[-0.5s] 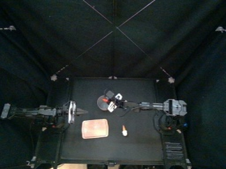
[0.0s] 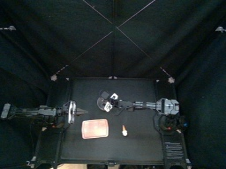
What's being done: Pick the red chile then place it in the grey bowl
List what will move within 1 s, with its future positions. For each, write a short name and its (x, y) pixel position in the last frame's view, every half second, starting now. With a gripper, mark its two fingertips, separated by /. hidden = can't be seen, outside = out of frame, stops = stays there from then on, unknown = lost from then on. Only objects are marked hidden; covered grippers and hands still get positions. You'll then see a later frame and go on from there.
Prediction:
right gripper: (103, 104)/(106, 102) (109, 112)/(112, 104) (128, 118)/(129, 111)

